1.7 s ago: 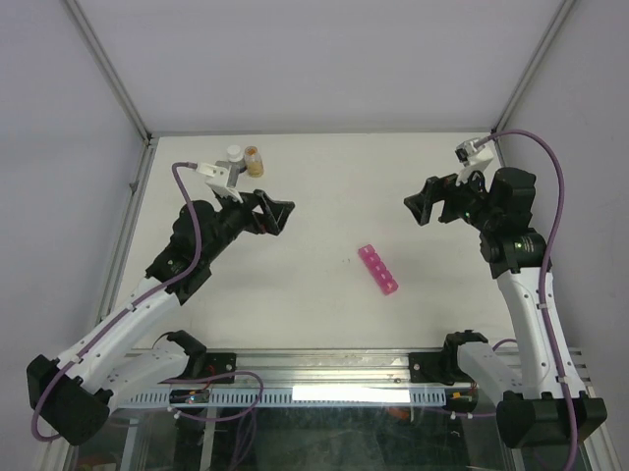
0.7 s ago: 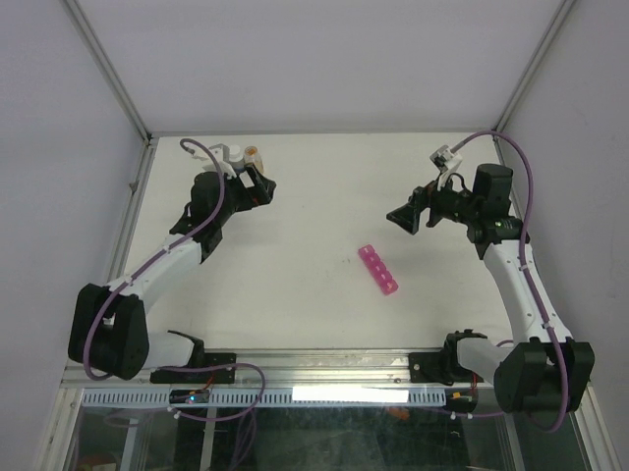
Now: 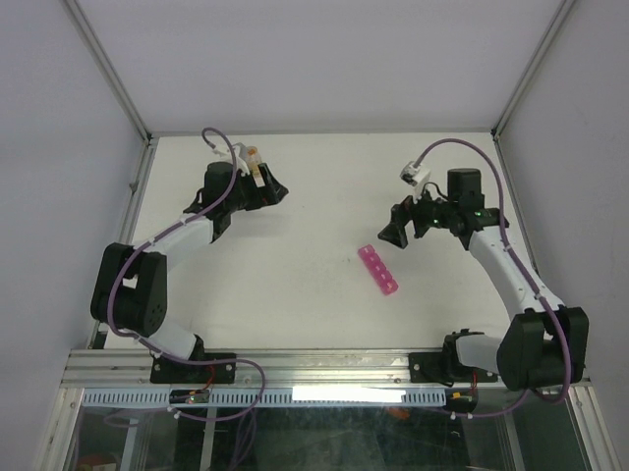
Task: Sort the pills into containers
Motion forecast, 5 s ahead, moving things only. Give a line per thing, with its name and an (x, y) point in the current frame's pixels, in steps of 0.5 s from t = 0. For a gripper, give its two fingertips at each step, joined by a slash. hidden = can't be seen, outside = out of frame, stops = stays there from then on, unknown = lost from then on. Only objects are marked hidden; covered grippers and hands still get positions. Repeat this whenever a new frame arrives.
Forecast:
pink pill organizer: (377, 270) (370, 279) (362, 287) (357, 297) (357, 300) stops
robot's left gripper: (262, 195)/(286, 190) (278, 231)/(295, 228) (282, 240)/(297, 241) (291, 268)/(305, 274) (317, 293)/(326, 322) (332, 288)/(340, 324) (339, 291)/(346, 319) (342, 293)/(346, 313) (343, 295)/(347, 312) (343, 298)/(347, 312) (345, 300)/(348, 314)
robot's right gripper: (379, 235)/(397, 215) (369, 276)/(385, 255) (368, 286)/(378, 271) (356, 311)/(355, 292) (378, 313)/(371, 279) (378, 316)/(368, 283) (375, 316)/(365, 287) (369, 312)/(363, 291) (367, 308)/(364, 292) (367, 307)/(364, 294) (368, 307)/(366, 288)

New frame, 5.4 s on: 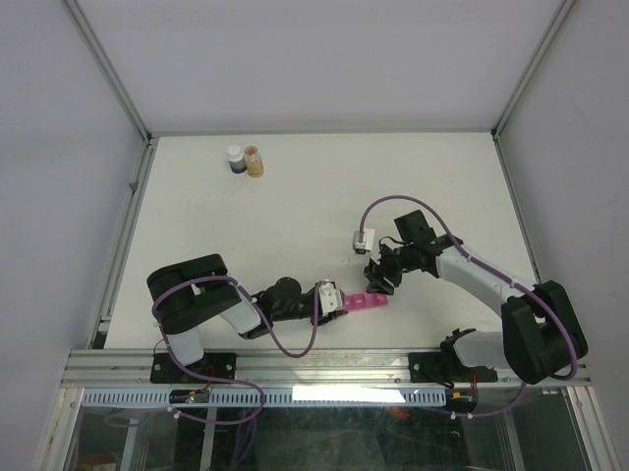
robot's left gripper: (345, 298)/(348, 311) (345, 298)/(348, 312) (342, 293)/(346, 310) (331, 266)/(346, 296) (298, 236)/(320, 250) (287, 237)/(310, 246) (268, 226)/(293, 230) (233, 185)/(254, 170) (229, 155)/(251, 141) (244, 159)/(265, 151) (246, 160)/(266, 152)
robot's right gripper: (367, 290)/(369, 274) (368, 284)/(372, 270) (366, 274)/(372, 256) (367, 271)/(374, 250) (370, 297)/(369, 293) (365, 318)/(365, 318) (353, 308)/(353, 307) (340, 245)/(343, 215) (352, 242)/(360, 220) stops

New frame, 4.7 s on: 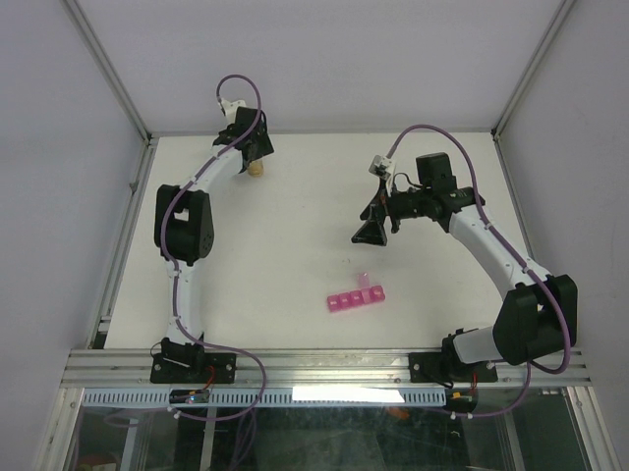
clear bottle of yellow pills: (254, 162) (256, 162) (260, 161) (291, 197) (317, 233) (335, 255) (342, 256) (344, 250) (344, 247) (349, 253) (351, 256)
robot's left gripper: (244, 158)/(265, 150) (247, 163)/(266, 156) (255, 163)/(269, 159) (276, 175)/(291, 172) (309, 227)/(319, 232) (328, 249)/(335, 258) (340, 259)/(347, 268) (340, 246)/(349, 253) (341, 247)/(351, 253) (323, 234)/(340, 255) (331, 243)/(344, 258)
robot's right gripper: (353, 238)/(360, 217) (353, 237)/(361, 216) (354, 237)/(361, 216) (358, 244)/(362, 220) (364, 255)/(363, 222) (368, 266)/(364, 230) (359, 274)/(354, 239) (345, 274)/(344, 247) (341, 266)/(341, 248) (347, 271)/(345, 253) (348, 275)/(345, 257)

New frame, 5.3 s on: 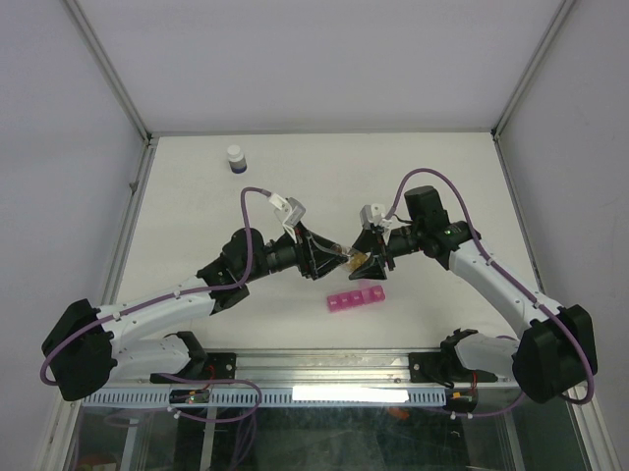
robot's left gripper: (339, 246)/(347, 256) (340, 248)/(347, 256) (340, 244)/(347, 251) (341, 242)/(348, 248) (340, 243)/(347, 249) (339, 242)/(346, 248) (338, 241)/(345, 247) (338, 240)/(345, 246) (314, 230)/(331, 257) (336, 234)/(345, 274) (348, 249)/(350, 264)

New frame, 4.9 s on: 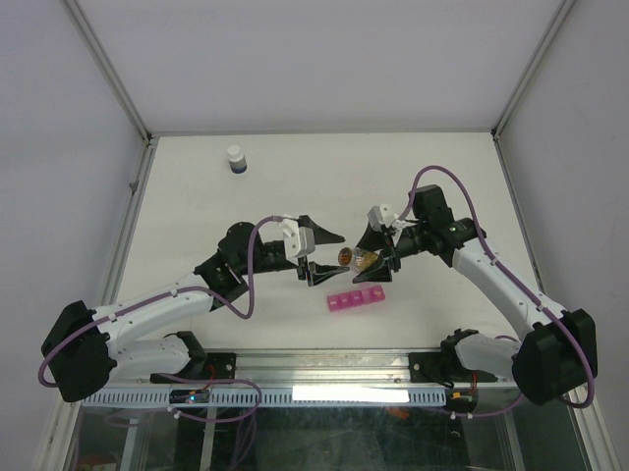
robot's left gripper: (345, 241)/(350, 267) (348, 250)/(350, 264) (345, 245)/(351, 250) (320, 233)/(337, 260) (330, 233)/(343, 272) (334, 239)/(342, 277) (343, 239)/(348, 272) (349, 244)/(351, 262) (349, 245)/(352, 257) (343, 241)/(356, 251) (324, 233)/(340, 267)

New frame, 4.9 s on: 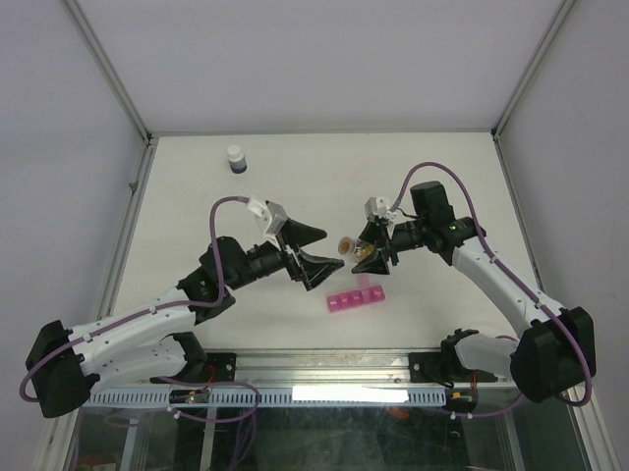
robot's left gripper: (327, 233)/(344, 261) (339, 240)/(348, 280) (347, 242)/(353, 269) (351, 249)/(354, 262) (345, 248)/(363, 258) (333, 237)/(353, 267) (331, 226)/(344, 263) (342, 230)/(352, 267) (349, 241)/(355, 269) (353, 254)/(355, 261) (351, 249)/(364, 261)

